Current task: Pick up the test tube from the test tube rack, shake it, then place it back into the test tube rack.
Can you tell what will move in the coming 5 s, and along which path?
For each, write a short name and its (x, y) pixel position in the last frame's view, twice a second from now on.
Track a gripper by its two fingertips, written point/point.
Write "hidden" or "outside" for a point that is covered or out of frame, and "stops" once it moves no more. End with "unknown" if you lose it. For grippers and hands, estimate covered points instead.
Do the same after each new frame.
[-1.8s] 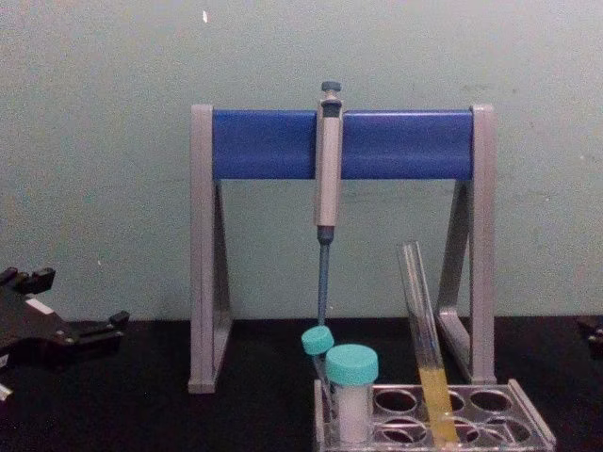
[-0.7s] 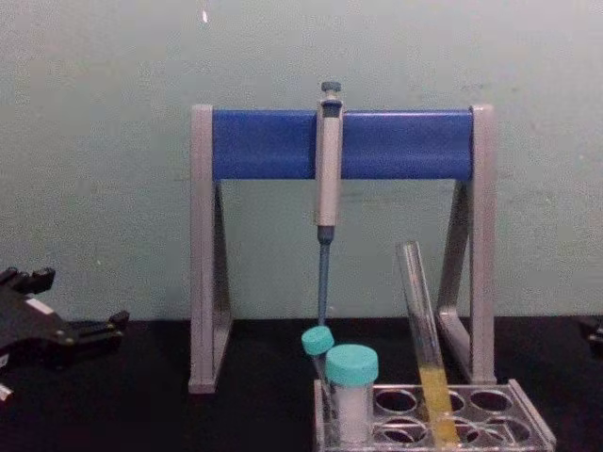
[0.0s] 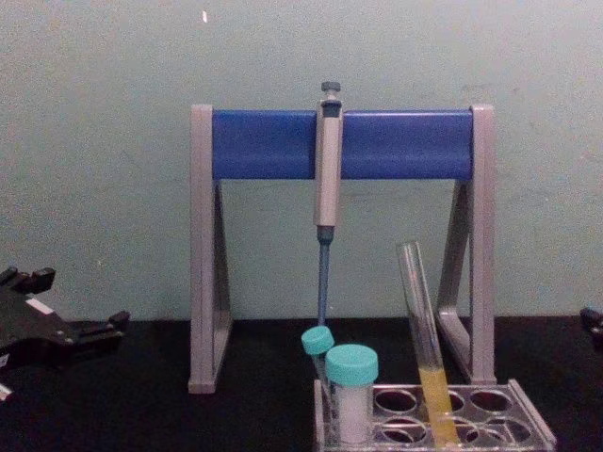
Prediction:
glass test tube with yellow liquid: (430, 356) (430, 356) (430, 356) (430, 356) (430, 356) (430, 356) (430, 356) (430, 356) (433, 355) (434, 344) (439, 305)
robot's right gripper: (587, 314)/outside (556, 282)/outside (466, 294)/(524, 241) (406, 290)/(459, 245) (384, 298)/(436, 262) (383, 305)/(435, 271) (382, 305)/(435, 271) (390, 298)/(424, 276) (404, 291)/(417, 283) (404, 292)/(417, 283) (414, 240)/(427, 233)

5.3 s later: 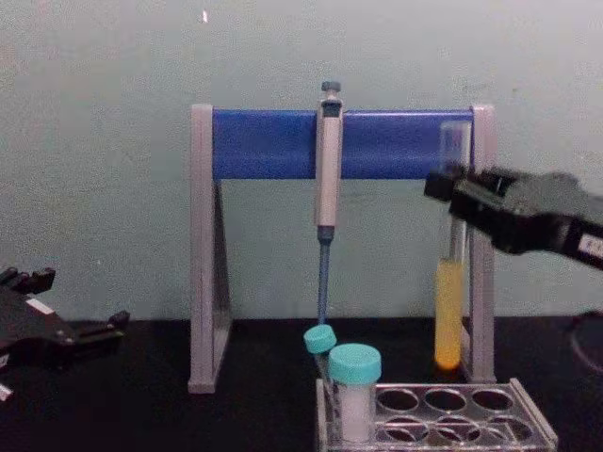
glass test tube with yellow liquid: (451, 246) (481, 215) (448, 218) (440, 248) (509, 248) (469, 219) (474, 212) (490, 212) (506, 211) (443, 198) (491, 234)
robot's right gripper: (433, 178)/(447, 171) (466, 148)/(481, 141) (420, 148)/(434, 141) (408, 178)/(419, 170) (482, 188)/(495, 176) (458, 153)/(473, 145) (410, 141)/(422, 138) (495, 171)/(504, 167) (504, 156)/(516, 148) (429, 127)/(439, 123) (477, 145)/(484, 143)

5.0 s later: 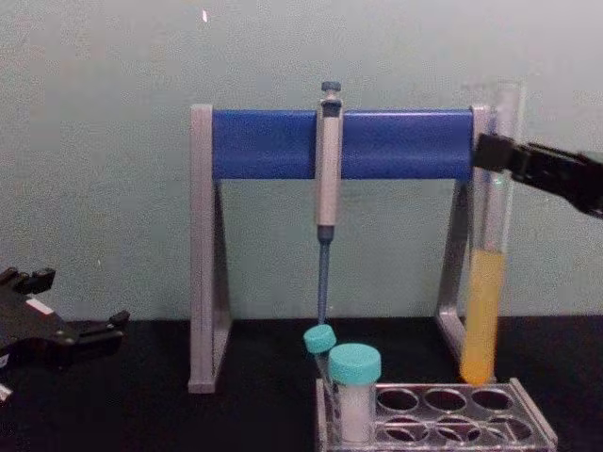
glass test tube with yellow liquid: (491, 234) (514, 226) (475, 211) (458, 234) (468, 260) (454, 276) (445, 298) (441, 320) (438, 338) (436, 347) (435, 350)
robot's right gripper: (477, 145)/(484, 143) (500, 160)/(512, 152) (447, 127)/(459, 122) (459, 157)/(468, 152) (457, 187)/(466, 181) (443, 207)/(453, 200) (428, 229)/(438, 221) (423, 253)/(432, 245) (416, 273)/(426, 266) (412, 285)/(422, 277) (412, 286)/(421, 279)

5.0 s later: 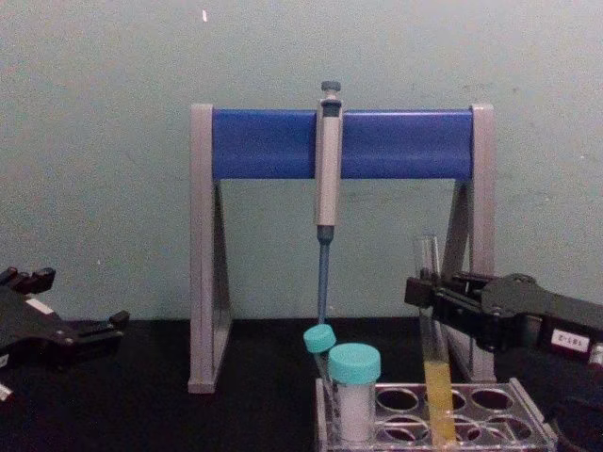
robot's right gripper: (412, 286)/(421, 279) (405, 288)/(423, 273) (396, 296)/(432, 267) (396, 298)/(434, 266) (417, 228)/(461, 202) (511, 200)/(578, 186) (523, 319)/(595, 309) (521, 330)/(592, 321) stops

